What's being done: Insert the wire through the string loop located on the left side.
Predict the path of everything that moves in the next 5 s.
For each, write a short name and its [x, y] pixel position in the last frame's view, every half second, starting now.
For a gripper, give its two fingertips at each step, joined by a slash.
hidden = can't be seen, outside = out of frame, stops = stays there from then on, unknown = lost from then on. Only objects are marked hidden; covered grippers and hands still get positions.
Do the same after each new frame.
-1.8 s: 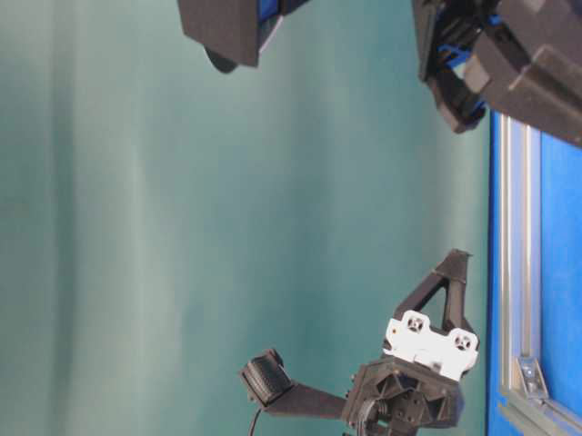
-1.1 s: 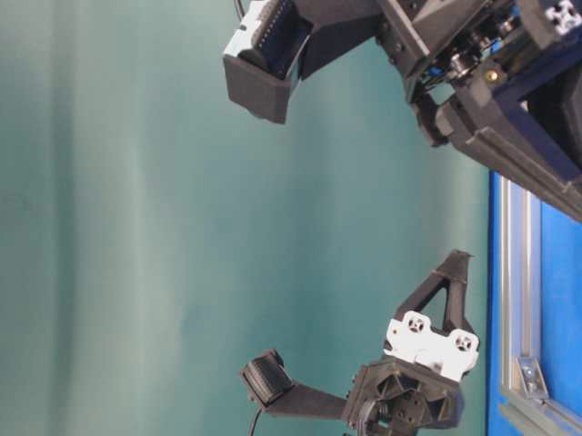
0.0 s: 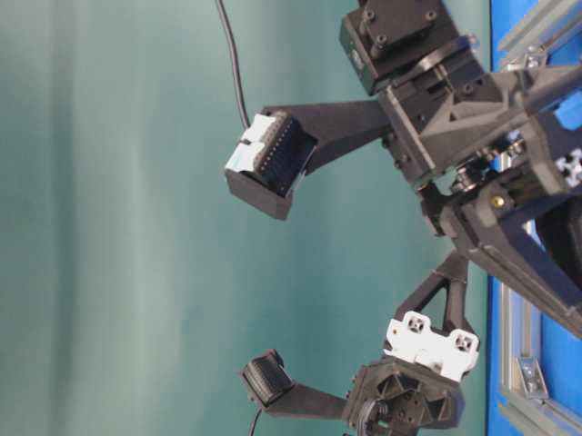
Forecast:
left gripper: [469, 254]/[459, 251] [469, 254]/[459, 251] [469, 254]/[459, 251] [469, 254]/[459, 251] [469, 254]/[459, 251] [470, 255]/[460, 251] [474, 304]/[464, 301] [478, 361]/[469, 358] outside outside outside

